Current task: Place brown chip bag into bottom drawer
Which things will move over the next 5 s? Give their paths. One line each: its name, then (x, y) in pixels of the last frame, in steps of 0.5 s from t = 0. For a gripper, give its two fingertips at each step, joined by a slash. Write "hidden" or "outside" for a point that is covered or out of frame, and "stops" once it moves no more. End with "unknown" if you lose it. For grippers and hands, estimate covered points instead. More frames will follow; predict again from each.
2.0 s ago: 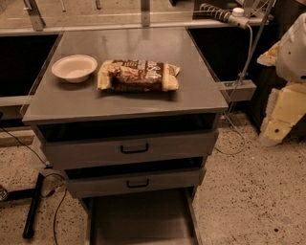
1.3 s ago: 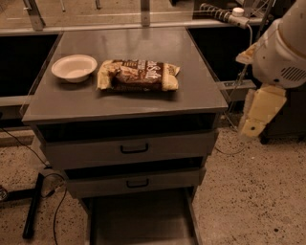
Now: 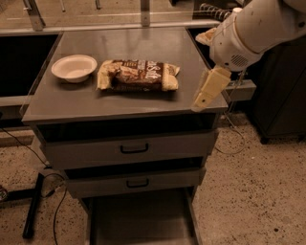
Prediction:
robot gripper: (196, 110)/(196, 39) (195, 110)/(195, 39) (177, 107)/(178, 39) (155, 104)/(158, 39) (144, 102)/(149, 41) (134, 99)/(142, 43) (136, 96)/(144, 41) (143, 97)/(151, 44) (147, 97)/(154, 49) (148, 93)/(153, 56) (148, 84)/(149, 66)

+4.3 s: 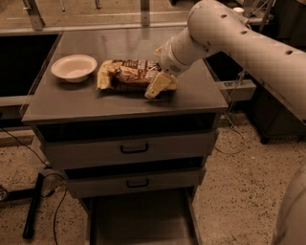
brown chip bag: (138, 76) (137, 75) (136, 74) (136, 72) (140, 76) (145, 82) (150, 89) (160, 119) (169, 149) (175, 170) (172, 174)
robot gripper: (149, 96)/(155, 53) (148, 87)/(150, 63) (148, 81)/(149, 67) (149, 78)/(150, 68) (154, 79)/(156, 70) (162, 83)/(164, 72) (169, 87)/(172, 74) (179, 118)/(181, 105) (188, 148)/(191, 137) (193, 170)/(196, 160) (190, 174)/(193, 164)

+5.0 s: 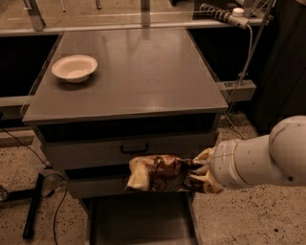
brown chip bag: (172, 174) (172, 188) (169, 193) (167, 194) (165, 194) (164, 199) (165, 208) (163, 214) (159, 214) (157, 213) (157, 211)
robot gripper: (190, 174)/(193, 164) (187, 189)/(190, 179) (184, 195)/(186, 187) (181, 197)/(183, 190) (179, 197)/(181, 189) (177, 202)/(179, 194) (177, 209)/(178, 202) (176, 215)/(176, 208) (170, 215)/(171, 209) (168, 214)/(169, 208) (169, 213)/(170, 206)

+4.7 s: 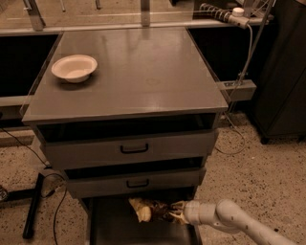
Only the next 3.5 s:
robot gripper: (169, 213)/(170, 206) (169, 213)/(169, 207) (167, 213)/(168, 207) (164, 214)/(165, 208) stops

